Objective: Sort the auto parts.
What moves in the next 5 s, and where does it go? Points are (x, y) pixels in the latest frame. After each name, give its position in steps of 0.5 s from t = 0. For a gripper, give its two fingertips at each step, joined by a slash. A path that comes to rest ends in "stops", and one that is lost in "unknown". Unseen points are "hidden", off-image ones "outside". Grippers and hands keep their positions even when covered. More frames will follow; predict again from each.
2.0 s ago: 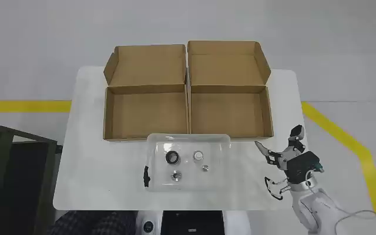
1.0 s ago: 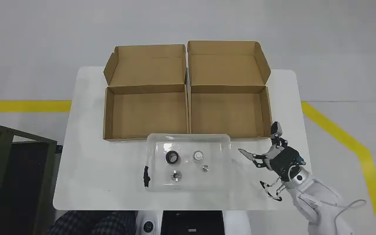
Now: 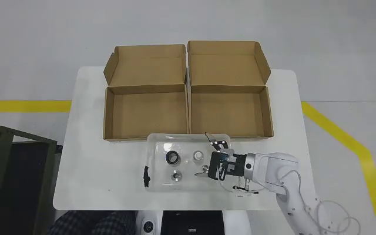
white plastic bottle: (198, 157) (198, 157) (198, 157) (198, 157) (192, 159) (191, 152) (201, 129) (209, 121) (211, 120) (210, 113) (208, 104)
robot's right gripper: (195, 177)/(204, 135) (192, 178)/(199, 137) (192, 174)/(197, 144) (193, 164)/(196, 149) (186, 165)/(188, 152) (183, 159)/(187, 144) (196, 134)/(201, 120) (206, 123)/(211, 111) (206, 123)/(211, 111) (203, 115)/(210, 105) (202, 96)/(210, 91)

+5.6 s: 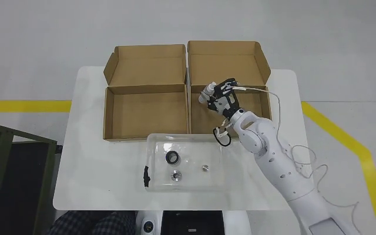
robot's right gripper: (201, 92)/(209, 87) (199, 96)/(208, 91) (191, 103)/(217, 87) (189, 122)/(216, 93) (193, 166)/(206, 125) (199, 185)/(206, 144) (200, 185)/(208, 146) (200, 180)/(205, 151) (201, 177)/(205, 157) (202, 169)/(202, 165) (197, 163)/(197, 159)

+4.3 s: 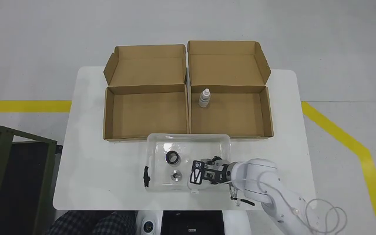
small silver-capped vial: hidden hidden hidden (198, 139) (200, 131) (200, 131) (200, 129) (204, 121) hidden hidden hidden
robot's right gripper: (201, 174)/(203, 161) (199, 166)/(199, 162) (192, 157)/(193, 153) (198, 141)/(199, 137) (200, 133)/(202, 129) (200, 133)/(202, 129) (200, 133)/(202, 129) (205, 121)/(207, 117) (204, 117)/(206, 114) (205, 115)/(207, 111) (206, 115)/(207, 112)

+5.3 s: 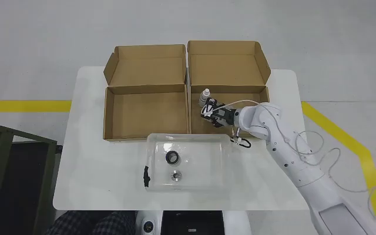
black cylindrical sleeve: (172, 157) (172, 157) (172, 157) (172, 157) (172, 157) (172, 157) (172, 157) (172, 157) (176, 152) (179, 146) (183, 140)
robot's right gripper: (204, 119)/(208, 108) (203, 119)/(209, 104) (195, 128)/(200, 110) (181, 145)/(183, 125) (170, 161)/(170, 140) (170, 166)/(170, 146) (171, 168)/(171, 144) (170, 169)/(170, 146) (169, 166)/(168, 149) (165, 162)/(165, 144) (178, 150)/(180, 129)

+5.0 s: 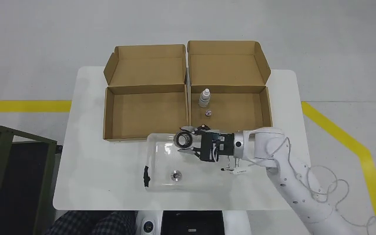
black cylindrical sleeve: (183, 140) (195, 127) (204, 116) (190, 109) (174, 102) (167, 96) (167, 97) stops
robot's right gripper: (178, 150)/(180, 129) (192, 135)/(198, 114) (198, 126)/(205, 105) (182, 119)/(189, 99) (168, 111)/(173, 93) (162, 105)/(167, 88) (162, 105)/(167, 90) (163, 105)/(168, 91) (163, 106)/(169, 91) (156, 109)/(161, 88) (157, 135)/(160, 110)

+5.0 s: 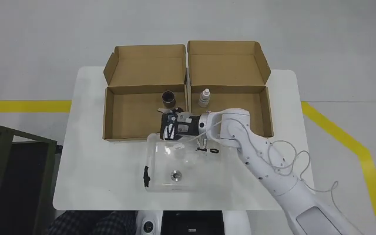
silver metal bushing: (176, 176) (176, 176) (176, 176) (176, 176) (176, 176) (176, 176) (176, 173) (174, 163) (173, 147) (180, 129) (187, 120)
robot's right gripper: (157, 135)/(160, 110) (165, 157)/(167, 129) (173, 172)/(173, 144) (176, 181)/(176, 154) (175, 187)/(173, 160) (174, 185)/(172, 162) (171, 179)/(170, 168) (169, 169)/(169, 158) (166, 154)/(166, 142) (174, 133)/(177, 121) (183, 122)/(186, 110)

